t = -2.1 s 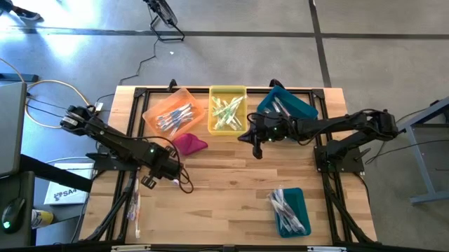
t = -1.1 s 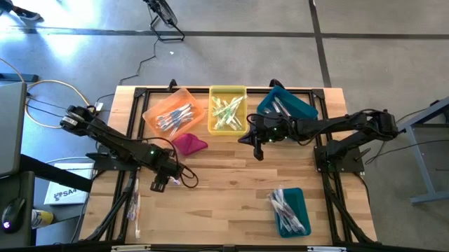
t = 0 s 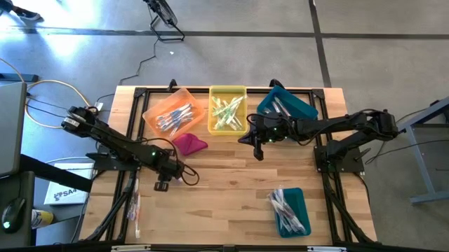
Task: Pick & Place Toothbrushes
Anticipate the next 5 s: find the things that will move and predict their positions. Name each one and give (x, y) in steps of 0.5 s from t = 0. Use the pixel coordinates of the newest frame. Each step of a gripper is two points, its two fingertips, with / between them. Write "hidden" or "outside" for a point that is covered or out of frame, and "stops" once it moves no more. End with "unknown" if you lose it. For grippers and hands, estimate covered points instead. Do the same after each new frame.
wrapped purple toothbrush: (166, 175) (170, 175) (180, 161) (198, 129) (215, 110) (218, 112) (219, 115) (220, 116) (220, 117) (220, 117) (224, 120)
robot's left gripper: (170, 175)/(169, 179) (176, 184)/(176, 184) (190, 168)/(190, 168) (210, 132)/(210, 132) (222, 109)/(222, 109) (223, 110)/(223, 110) (224, 114)/(224, 114) (224, 114)/(224, 114) (224, 114)/(224, 114) (226, 108)/(224, 114) (226, 105)/(223, 113)
robot's right gripper: (238, 141)/(238, 141) (238, 141)/(238, 141) (239, 144)/(239, 144) (246, 149)/(246, 149) (241, 128)/(241, 128) (232, 125)/(234, 113) (219, 124)/(220, 111) (219, 121)/(219, 116) stops

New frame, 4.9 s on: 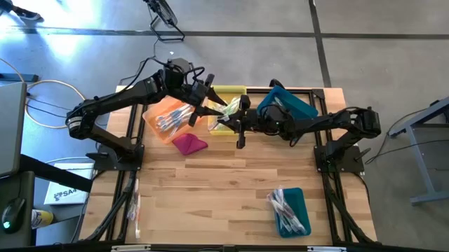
wrapped purple toothbrush: (220, 118) (240, 131) (260, 144) (279, 157) (292, 178) (294, 190) (295, 195) (294, 197) stops
robot's left gripper: (227, 106)/(224, 114) (215, 97)/(212, 106) (202, 101)/(201, 110) (199, 107)/(198, 115) stops
robot's right gripper: (219, 120)/(219, 119) (226, 112)/(226, 112) (256, 129)/(256, 129) (276, 151)/(276, 151) (288, 169)/(288, 169) (293, 182)/(293, 181) (292, 192)/(292, 191) (290, 194)/(293, 191) (291, 193)/(294, 189) (288, 175)/(288, 174) (277, 166)/(277, 166)

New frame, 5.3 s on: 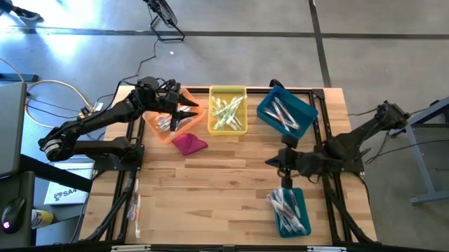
wrapped orange toothbrush: (138, 214) (138, 214) (138, 214) (138, 214) (138, 214) (138, 214) (138, 214) (138, 214) (138, 214) (140, 215) (147, 216)
robot's left gripper: (199, 106)/(198, 114) (196, 115)/(195, 121) (197, 123)/(196, 130) (192, 143)/(191, 149) (181, 171)/(181, 171) (162, 192)/(162, 192) (150, 205)/(150, 205) (135, 206)/(135, 206) (130, 207)/(130, 207) (136, 209)/(136, 209) (150, 204)/(150, 204)
robot's right gripper: (267, 163)/(267, 163) (251, 156)/(251, 155) (249, 142)/(249, 142) (249, 134)/(249, 134) (248, 135)/(248, 135) (247, 134)/(247, 134) (248, 135)/(248, 135) stops

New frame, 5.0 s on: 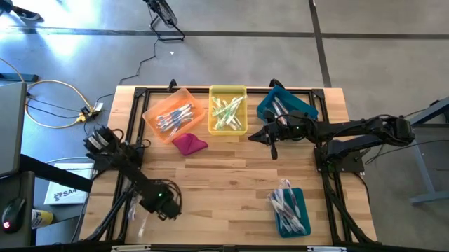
wrapped orange toothbrush: (147, 216) (150, 215) (150, 215) (150, 215) (150, 215) (150, 214) (152, 215) (154, 214) (157, 209) (161, 184) (181, 154)
robot's left gripper: (150, 204)/(150, 204) (151, 198)/(151, 198) (158, 212)/(158, 212) (155, 209)/(158, 214) (148, 213)/(153, 218) (149, 211)/(154, 216) (153, 212)/(154, 212) (154, 212)/(154, 213) (157, 208)/(157, 208) (165, 186)/(165, 186) (191, 161)/(191, 161)

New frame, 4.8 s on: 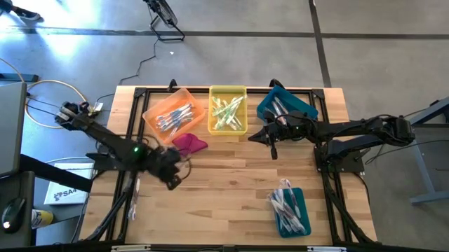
wrapped orange toothbrush: (170, 161) (198, 143) (207, 133) (217, 124) (222, 119) (227, 117) (228, 116) (230, 114) (266, 112) (278, 113) (280, 116)
robot's left gripper: (178, 169)/(178, 170) (204, 145)/(204, 146) (211, 129)/(211, 130) (220, 118)/(220, 118) (222, 118)/(222, 119) (229, 119)/(229, 119) (229, 119)/(229, 120) (229, 113)/(228, 123) (222, 100)/(222, 110) (218, 101)/(218, 111) (218, 103)/(218, 112)
robot's right gripper: (248, 139)/(248, 139) (248, 137)/(248, 137) (247, 131)/(247, 131) (238, 114)/(238, 114) (225, 121)/(228, 110) (224, 121)/(226, 113) (225, 118)/(225, 117) (229, 114)/(229, 113) (258, 98)/(259, 98) (275, 96)/(275, 95) (279, 105)/(280, 105)

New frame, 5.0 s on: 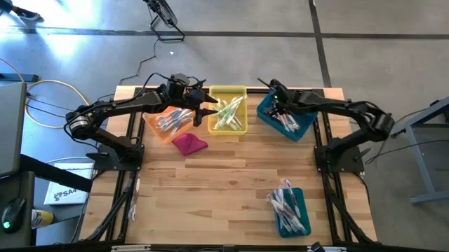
wrapped white toothbrush: (133, 200) (133, 200) (133, 200) (133, 200) (133, 200) (133, 200) (133, 200) (133, 200) (133, 200) (134, 200) (144, 200)
robot's left gripper: (218, 103)/(218, 112) (218, 103)/(218, 112) (214, 108)/(213, 117) (188, 131)/(188, 134) (168, 164)/(168, 164) (152, 182)/(152, 182) (143, 187)/(144, 188) (139, 181)/(144, 186) (136, 182)/(140, 186) (136, 183)/(140, 186) (151, 193)/(152, 193)
robot's right gripper: (279, 105)/(280, 105) (279, 109)/(284, 107) (274, 104)/(278, 101) (248, 111)/(248, 111) (232, 133)/(232, 133) (228, 150)/(228, 150) stops

